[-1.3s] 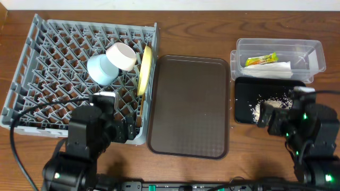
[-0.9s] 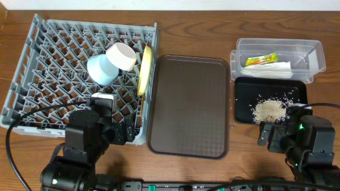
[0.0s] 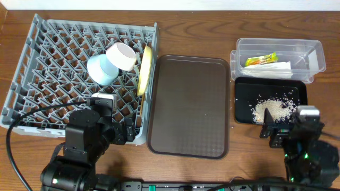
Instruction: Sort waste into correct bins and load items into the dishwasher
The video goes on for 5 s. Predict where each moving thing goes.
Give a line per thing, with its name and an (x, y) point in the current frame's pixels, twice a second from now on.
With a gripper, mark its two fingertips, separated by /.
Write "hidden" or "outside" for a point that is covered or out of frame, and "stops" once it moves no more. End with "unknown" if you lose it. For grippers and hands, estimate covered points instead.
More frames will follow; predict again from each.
robot's left gripper: (109, 110)/(136, 114) (109, 110)/(136, 114) (109, 110)/(136, 114) (109, 110)/(136, 114) (109, 110)/(136, 114) (104, 110)/(131, 112) (104, 109)/(129, 111) (97, 108)/(122, 107) stops
robot's right gripper: (266, 109)/(302, 110) (262, 106)/(294, 108) (257, 108)/(288, 109) stops

